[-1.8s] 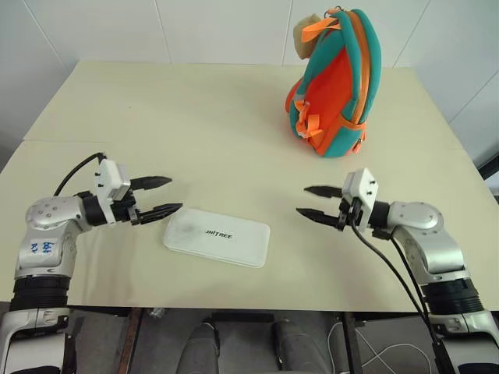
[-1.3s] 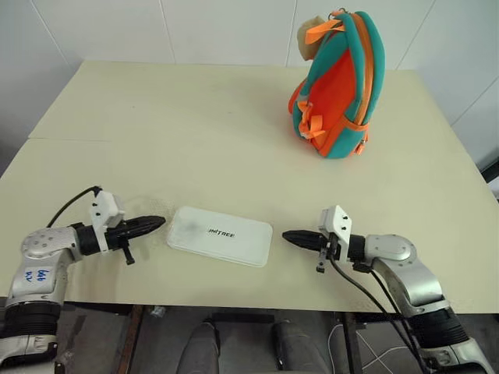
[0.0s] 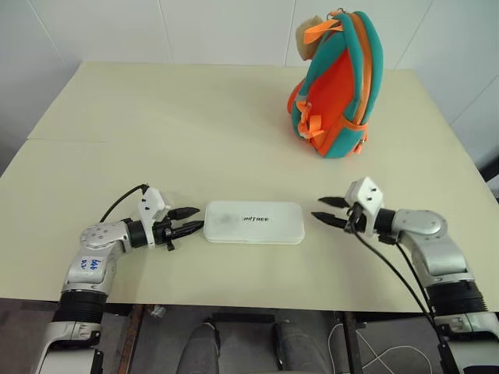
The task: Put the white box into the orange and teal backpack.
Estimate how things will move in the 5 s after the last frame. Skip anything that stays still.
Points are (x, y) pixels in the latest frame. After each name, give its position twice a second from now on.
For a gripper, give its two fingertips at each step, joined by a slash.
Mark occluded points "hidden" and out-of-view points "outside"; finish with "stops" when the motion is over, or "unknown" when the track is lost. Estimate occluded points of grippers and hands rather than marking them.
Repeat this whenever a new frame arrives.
white box: (254, 222) (254, 222) (254, 222) (254, 222) (253, 223) (241, 210) (234, 205) (230, 208) (229, 204) (234, 199) (240, 197)
orange and teal backpack: (338, 87) (338, 87) (338, 87) (338, 87) (338, 87) (338, 87) (332, 85) (331, 84) (362, 105) (409, 141) (423, 153)
tan plush zipper charm: (310, 37) (310, 37) (310, 37) (310, 37) (310, 37) (310, 37) (307, 36) (307, 34) (328, 53) (361, 87) (371, 101)
left gripper: (200, 210)/(204, 223) (199, 214)/(203, 224) (206, 220)/(203, 221) (223, 220)/(217, 221) (233, 222)/(228, 223) (224, 210)/(221, 212) (217, 206)/(214, 209) (214, 209)/(211, 212) (215, 206)/(212, 209) (219, 201)/(216, 204) (224, 198)/(221, 202)
right gripper: (317, 199)/(311, 213) (321, 200)/(311, 221) (310, 215)/(299, 240) (304, 212)/(292, 237) (300, 210)/(286, 235) (345, 162)/(320, 185) (368, 101)/(339, 118) (356, 86)/(338, 97) (389, 115)/(374, 122) (452, 158)/(430, 162) (473, 173)/(444, 182)

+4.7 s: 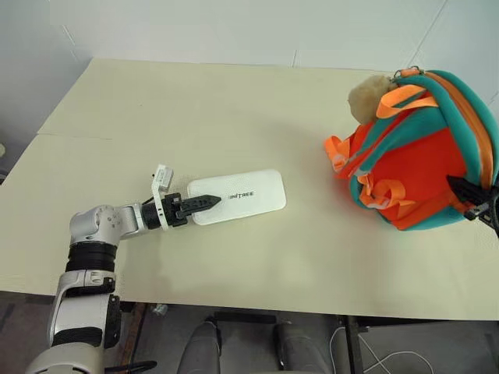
white box: (237, 197) (241, 197) (246, 197) (242, 197) (229, 196) (209, 194) (173, 191) (170, 182) (195, 162) (221, 154) (246, 145)
orange and teal backpack: (423, 153) (422, 153) (421, 154) (421, 153) (416, 149) (394, 149) (330, 167) (333, 166) (334, 172) (338, 177) (343, 181)
tan plush zipper charm: (371, 100) (370, 102) (370, 104) (368, 103) (363, 101) (338, 111) (269, 160) (290, 168) (291, 177) (287, 177) (277, 173)
left gripper: (221, 199)/(218, 202) (225, 198)/(222, 201) (229, 198)/(226, 201) (226, 198)/(223, 201) (214, 198)/(211, 201) (193, 196)/(190, 199) (160, 195)/(158, 199) (156, 190)/(153, 195) (174, 178)/(171, 184) (198, 166)/(194, 172) (234, 153)/(231, 158)
right gripper: (469, 173)/(447, 177) (475, 172)/(442, 185) (481, 172)/(438, 194) (395, 169)/(358, 185) (361, 146)/(332, 152) (333, 147)/(318, 146) (296, 206)/(293, 212) (326, 205)/(323, 209) (316, 211)/(314, 215) (319, 223)/(317, 229) (323, 238)/(323, 246)

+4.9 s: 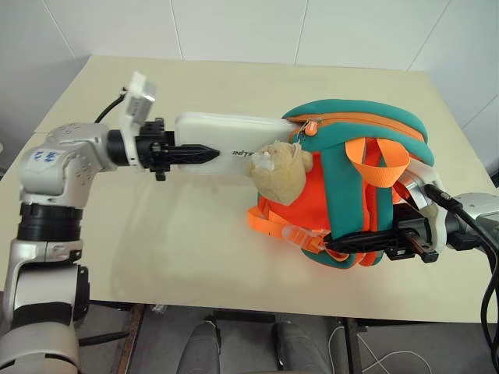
orange and teal backpack: (343, 181) (341, 182) (340, 185) (339, 186) (336, 183) (335, 182) (330, 183) (326, 189) (325, 182) (329, 180) (332, 179)
tan plush zipper charm: (279, 172) (270, 174) (266, 180) (268, 182) (272, 182) (277, 182) (240, 159) (232, 188) (228, 181) (231, 185) (234, 190)
left gripper: (220, 153)/(217, 158) (289, 150)/(287, 158) (268, 145)/(265, 171) (255, 149)/(249, 190) (267, 156)/(264, 200) (274, 166)/(274, 194) (230, 144)/(233, 168) (225, 179)/(230, 195) (220, 175)/(225, 190) (214, 182)/(217, 204) (209, 189)/(210, 219)
right gripper: (326, 238)/(326, 245) (312, 240)/(312, 247) (306, 241)/(305, 247) (304, 238)/(302, 245) (302, 233)/(300, 239) (299, 231)/(298, 237) (299, 233)/(296, 239) (296, 233)/(294, 239) (302, 221)/(299, 228) (325, 210)/(310, 227) (347, 199)/(322, 226)

